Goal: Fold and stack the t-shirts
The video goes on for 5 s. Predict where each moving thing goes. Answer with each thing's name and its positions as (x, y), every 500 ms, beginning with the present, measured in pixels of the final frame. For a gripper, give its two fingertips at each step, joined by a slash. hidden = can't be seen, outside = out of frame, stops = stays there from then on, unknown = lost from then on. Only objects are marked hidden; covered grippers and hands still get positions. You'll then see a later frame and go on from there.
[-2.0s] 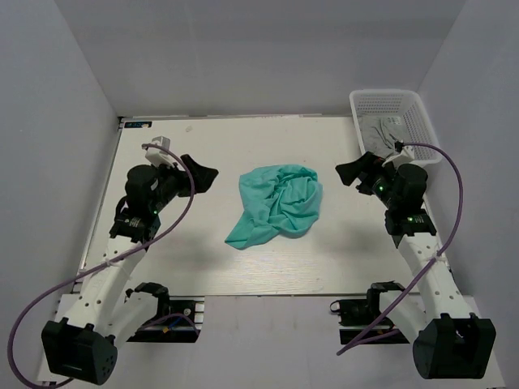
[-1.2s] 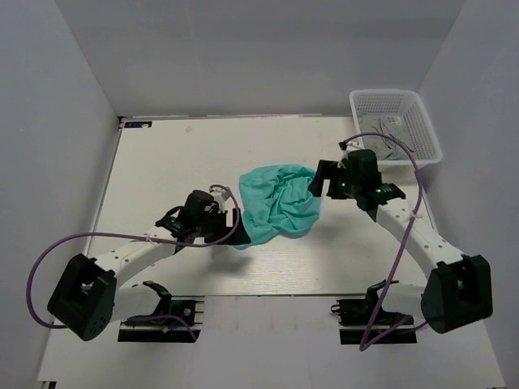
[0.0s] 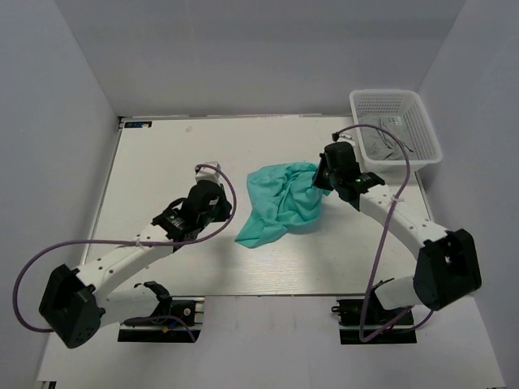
teal t-shirt: (283, 202) (288, 202) (290, 199) (288, 184) (285, 156) (283, 189) (263, 220) (263, 220) (263, 220) (260, 220) (257, 218)
robot's left gripper: (231, 206)/(231, 206) (251, 220)/(273, 228) (267, 227)/(270, 229) (244, 166)/(244, 166) (193, 116)/(193, 116) (200, 110)/(200, 110) (181, 172)/(205, 166) (204, 199)/(229, 192) (215, 216)/(238, 208) (214, 219)/(236, 210) (208, 220)/(230, 211)
robot's right gripper: (315, 178)/(315, 178) (314, 176)/(314, 176) (315, 180)/(315, 180) (338, 161)/(338, 161) (375, 117)/(375, 117) (341, 114)/(341, 114) (296, 168)/(319, 169) (275, 186)/(297, 180) (256, 186)/(276, 186) (262, 185)/(270, 186) (272, 181)/(272, 181)

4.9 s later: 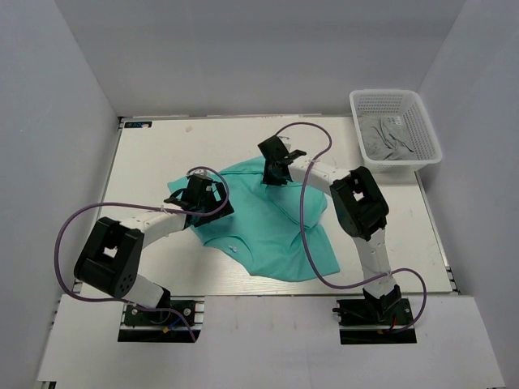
teal t-shirt: (258, 218) (255, 218) (265, 213) (268, 211) (268, 211) (264, 195) (254, 173) (252, 169) stops
robot's left gripper: (210, 219)/(232, 211) (204, 220)/(227, 211) (198, 214)/(221, 206) (197, 195)/(222, 191) (199, 203)/(224, 198) (201, 190)/(224, 185) (190, 145)/(213, 141) (222, 204)/(247, 206) (219, 235)/(242, 238) (228, 228)/(228, 228) (207, 223)/(207, 223)
robot's right gripper: (270, 182)/(270, 182) (282, 159)/(282, 159) (333, 139)/(333, 139) (326, 127)/(349, 120) (310, 168)/(333, 166) (300, 187)/(321, 186) (304, 179)/(326, 180) (321, 198)/(344, 202) (326, 206)/(348, 210) (332, 192)/(334, 192) (331, 170)/(331, 170)

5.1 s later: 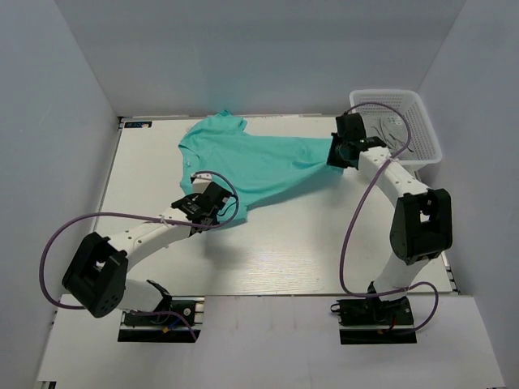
teal t-shirt: (251, 167) (251, 169) (251, 169) (251, 169) (251, 169) (251, 169) (251, 169) (257, 164) (280, 166) (263, 194) (274, 228)
robot's left gripper: (203, 220)/(203, 220) (198, 221)/(198, 221) (198, 222)/(198, 222) (198, 223)/(198, 223) (197, 226)/(197, 226) (197, 228)/(197, 228) (197, 228)/(197, 228) (193, 198)/(193, 198) (159, 138)/(159, 138) (61, 125)/(61, 125) (180, 97)/(180, 97)
robot's right gripper: (332, 163)/(332, 163) (326, 167)/(332, 168) (331, 172)/(347, 175) (324, 168)/(337, 173) (329, 172)/(341, 177) (328, 176)/(333, 178) (337, 174)/(337, 174) (351, 170)/(351, 170) (390, 131)/(390, 131) (465, 136)/(465, 136) (377, 136)/(377, 136)

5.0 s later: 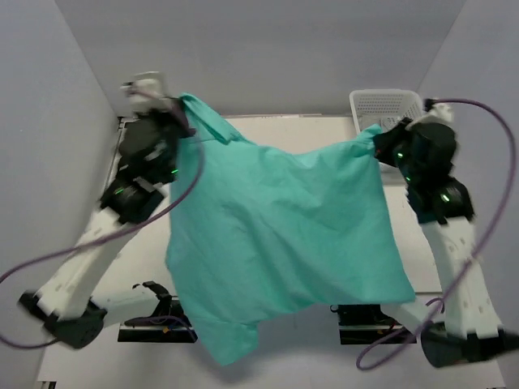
teal t-shirt: (275, 230) (260, 230) (255, 218) (254, 208) (253, 191) (253, 183) stops
robot's left gripper: (181, 97)/(181, 97) (176, 162)/(198, 157) (174, 169)/(199, 160) (184, 194)/(207, 185) (199, 147)/(221, 143) (186, 149)/(211, 143) (184, 245)/(207, 232) (190, 271)/(212, 255) (201, 267)/(210, 259) (205, 259)/(205, 259) (203, 255)/(203, 255)
robot's right gripper: (376, 136)/(376, 136) (326, 158)/(348, 165) (316, 163)/(338, 169) (306, 187)/(327, 193) (308, 174)/(328, 182) (315, 166)/(337, 174) (327, 182)/(348, 192) (324, 188)/(345, 199) (332, 195)/(352, 208) (340, 209)/(361, 222) (342, 223)/(350, 228)

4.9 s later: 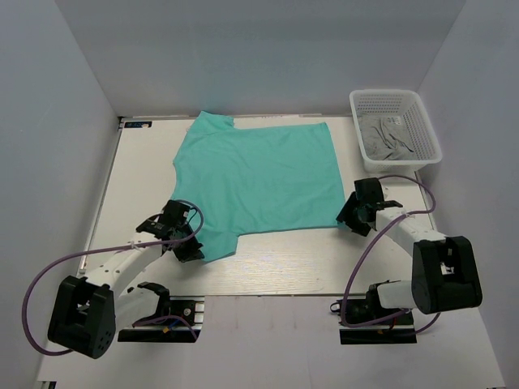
teal t-shirt: (253, 183) (255, 178) (258, 170) (258, 163) (258, 163) (258, 163) (256, 175) (259, 212) stops
robot's left gripper: (203, 256)/(203, 256) (208, 225)/(208, 225) (205, 184)/(205, 184) (205, 162)/(205, 162) (184, 153)/(206, 143) (191, 196)/(213, 185) (185, 218)/(207, 206) (178, 253)/(200, 236) (177, 174)/(199, 159) (187, 157)/(207, 148) (199, 152)/(199, 152)
robot's right gripper: (340, 221)/(353, 229) (343, 212)/(343, 212) (339, 183)/(339, 183) (339, 159)/(339, 159) (326, 151)/(343, 161) (312, 168)/(332, 178) (317, 189)/(337, 199) (322, 227)/(344, 237) (318, 164)/(341, 173) (327, 151)/(349, 159) (329, 154)/(351, 161)

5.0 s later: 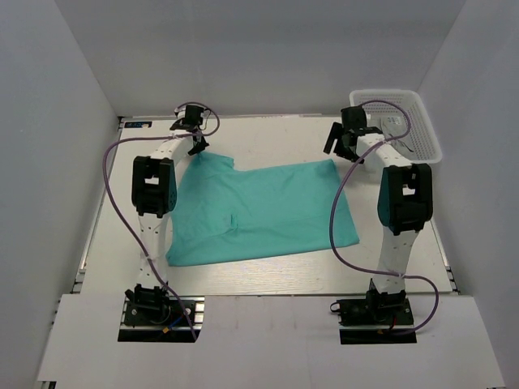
teal t-shirt: (259, 212) (259, 212) (259, 212) (260, 215) (261, 219) (263, 227) (263, 230) (263, 228) (265, 221) (264, 204) (267, 200)
robot's left gripper: (199, 152)/(199, 152) (199, 154)/(199, 154) (199, 158)/(199, 158) (199, 164)/(199, 164) (192, 178)/(192, 178) (187, 202)/(187, 202) (188, 239)/(190, 238) (179, 237)/(198, 218) (200, 223)/(218, 207) (223, 157)/(239, 144) (266, 138)/(279, 128)
robot's right gripper: (330, 153)/(352, 160) (325, 157)/(342, 162) (329, 160)/(329, 160) (332, 163)/(332, 163) (337, 168)/(337, 168) (345, 178)/(345, 178) (345, 196)/(351, 199) (334, 193)/(356, 202) (311, 203)/(331, 209) (289, 236)/(307, 236) (266, 277)/(277, 270)

